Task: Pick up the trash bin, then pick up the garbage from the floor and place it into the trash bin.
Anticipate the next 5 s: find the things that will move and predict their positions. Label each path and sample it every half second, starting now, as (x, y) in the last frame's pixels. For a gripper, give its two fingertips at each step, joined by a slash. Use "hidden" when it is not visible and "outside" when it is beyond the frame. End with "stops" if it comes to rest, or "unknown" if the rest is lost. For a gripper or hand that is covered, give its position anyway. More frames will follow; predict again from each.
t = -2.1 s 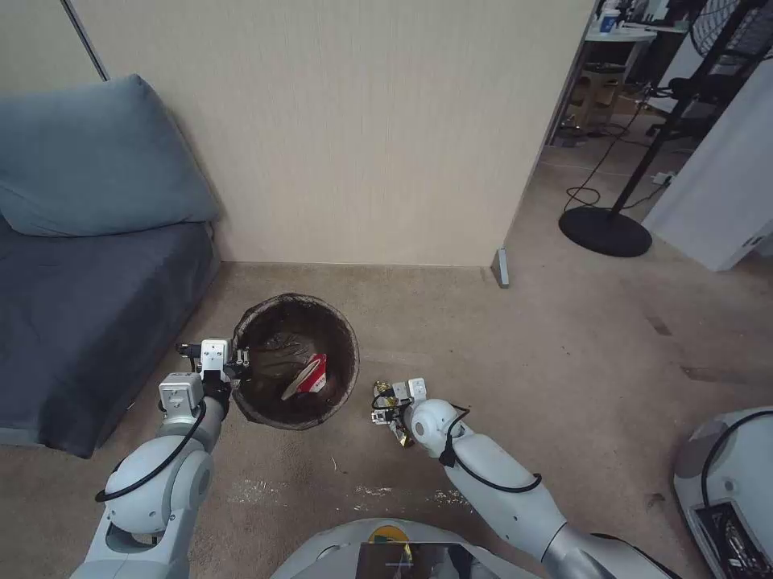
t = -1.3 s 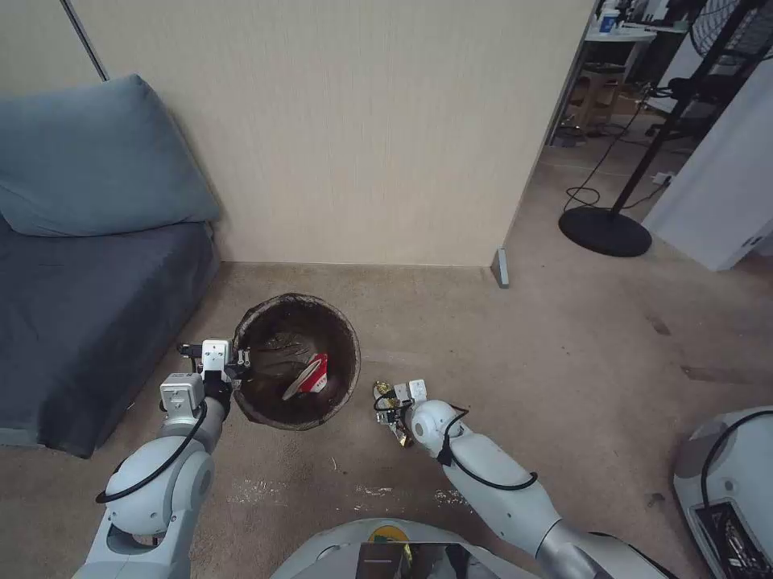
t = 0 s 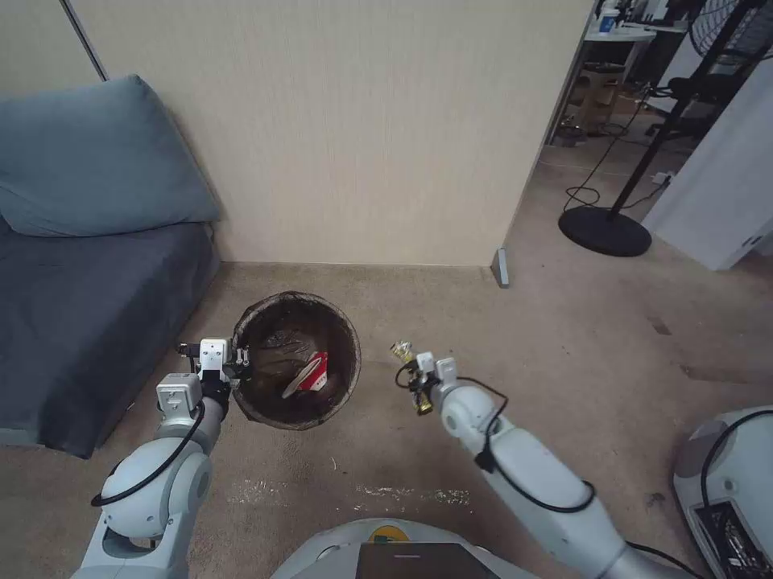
gold and silver foil wrapper: (413, 378) (434, 323) (393, 298) (346, 317) (307, 335) (303, 345) (303, 362) (302, 379) stops
robot's right gripper: (411, 369)/(411, 369) (427, 313)/(427, 313) (389, 291)/(389, 291) (314, 304)/(314, 304) (304, 333)/(304, 333) (303, 345)/(296, 351) (315, 335)/(289, 360) (329, 311)/(286, 346) (362, 252)/(318, 282) (456, 254)/(410, 272) (512, 301)/(459, 308)

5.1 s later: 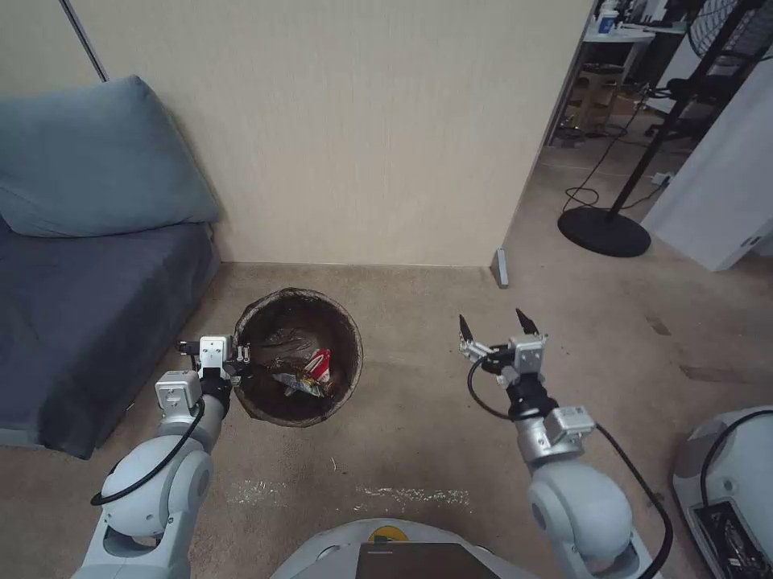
crumpled white tissue: hidden hidden hidden hidden hidden hidden (29, 341) (97, 307) (165, 272) (240, 248) (302, 235)
robot's right gripper: (516, 318)/(462, 323) (548, 336)/(490, 337) (559, 337)/(499, 338) (561, 342)/(501, 342) (558, 343)/(499, 343) (557, 344)/(499, 344) (556, 344)/(498, 344) stops

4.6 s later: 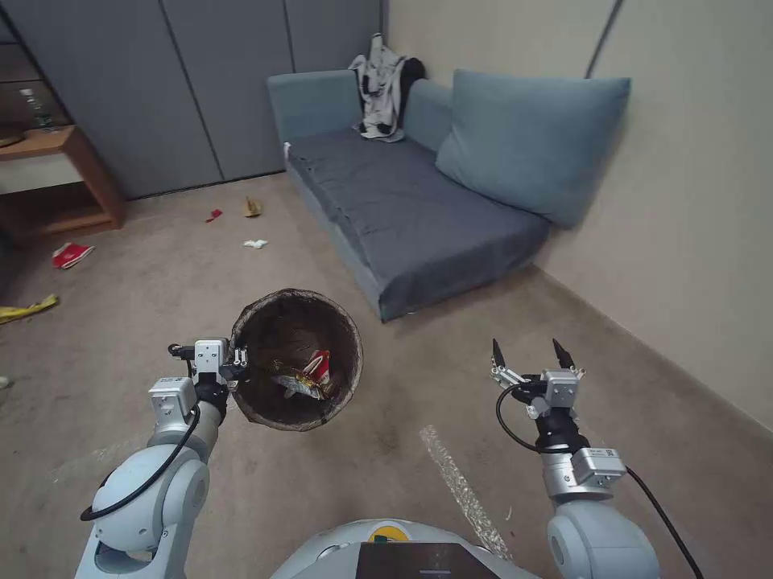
crumpled white tissue: (255, 244) (314, 233) (361, 230) (404, 230) (422, 231) (428, 232) (428, 238) (430, 246) (434, 260) (437, 274) (442, 290)
robot's right gripper: (552, 343)/(495, 342) (552, 342)/(495, 341) (553, 340)/(496, 339) (553, 340)/(496, 339) (554, 339)/(498, 337) (560, 340)/(503, 337) (562, 342)/(505, 338) (568, 347)/(510, 342) stops

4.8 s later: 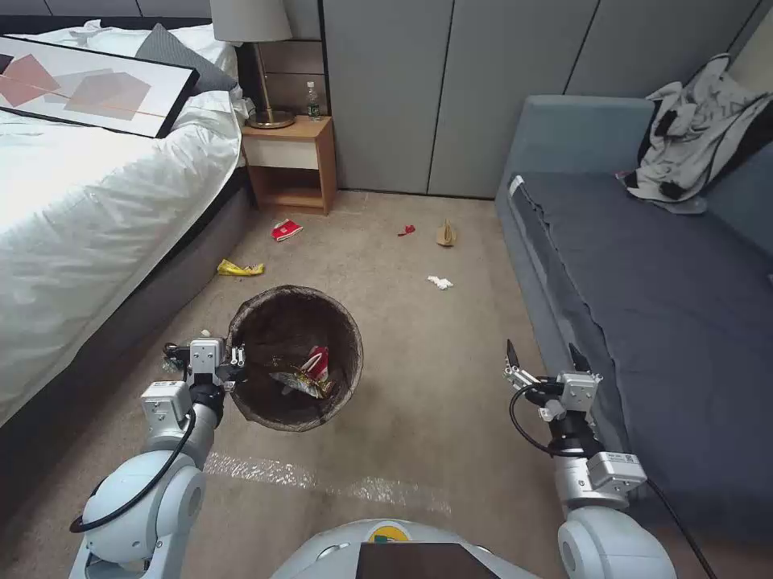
crumpled white tissue: (440, 282) (445, 301) (451, 321) (456, 345) (461, 370) (468, 400) (476, 434) (478, 443) stops
robot's right gripper: (568, 347)/(510, 343) (567, 347)/(509, 343) (567, 347)/(508, 344) (569, 349)/(511, 345) (571, 350)/(512, 346) (571, 350)/(512, 346) (571, 350)/(512, 347) (561, 355)/(507, 356) (533, 361)/(490, 371) (503, 381)/(467, 392) (500, 396)/(464, 402)

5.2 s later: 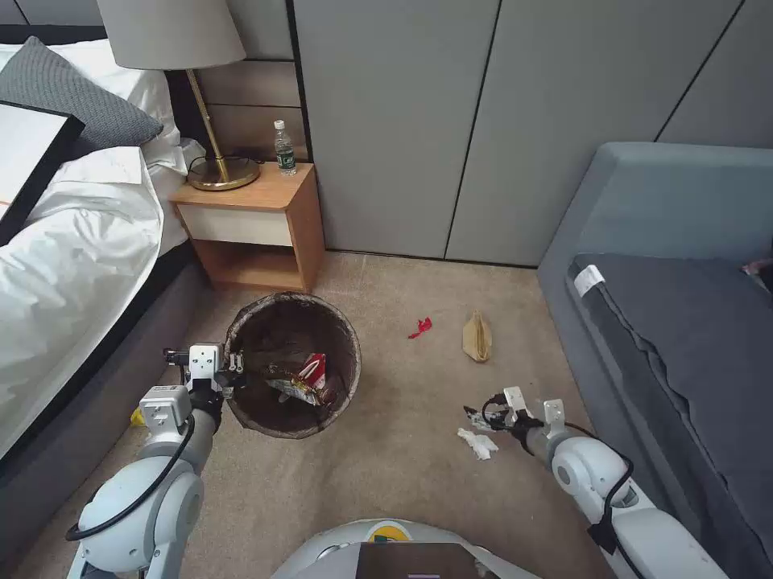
crumpled white tissue: (478, 443) (478, 443) (478, 443) (478, 443) (478, 443) (478, 443) (476, 441) (476, 430) (477, 379) (449, 344) (383, 345)
robot's right gripper: (501, 402)/(465, 408) (500, 419)/(464, 423) (498, 432)/(463, 435) (499, 441)/(464, 443) (501, 443)/(465, 445) (490, 447)/(468, 448) (478, 448)/(476, 448) (481, 443)/(481, 443) (488, 384)/(487, 384) (458, 338)/(458, 338) (390, 340)/(390, 340)

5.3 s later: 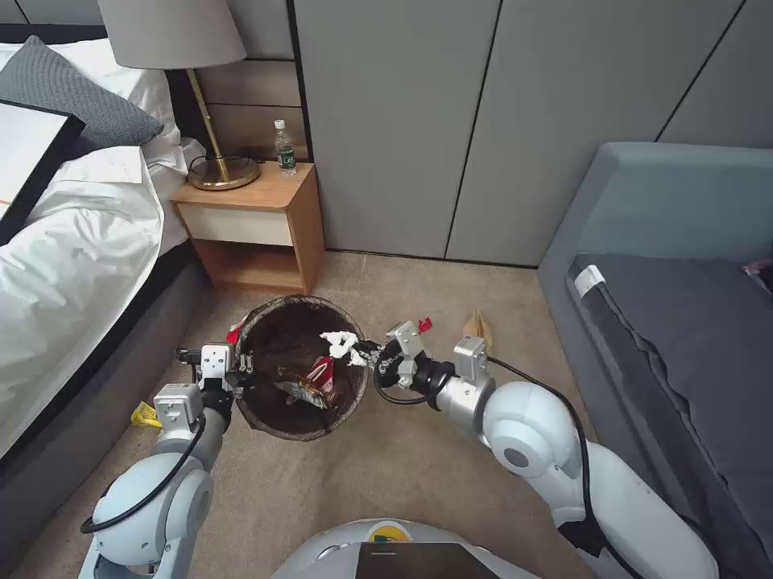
crumpled white tissue: (343, 346) (327, 353) (312, 359) (319, 368) (326, 377) stops
robot's right gripper: (354, 346)/(354, 347) (341, 357)/(341, 357) (324, 360)/(324, 360) (327, 356)/(320, 361) (338, 347)/(310, 368) (346, 338)/(305, 368) (381, 308)/(340, 335) (450, 287)/(407, 305) (527, 311)/(478, 314) (566, 339)/(512, 338) (568, 341)/(515, 338)

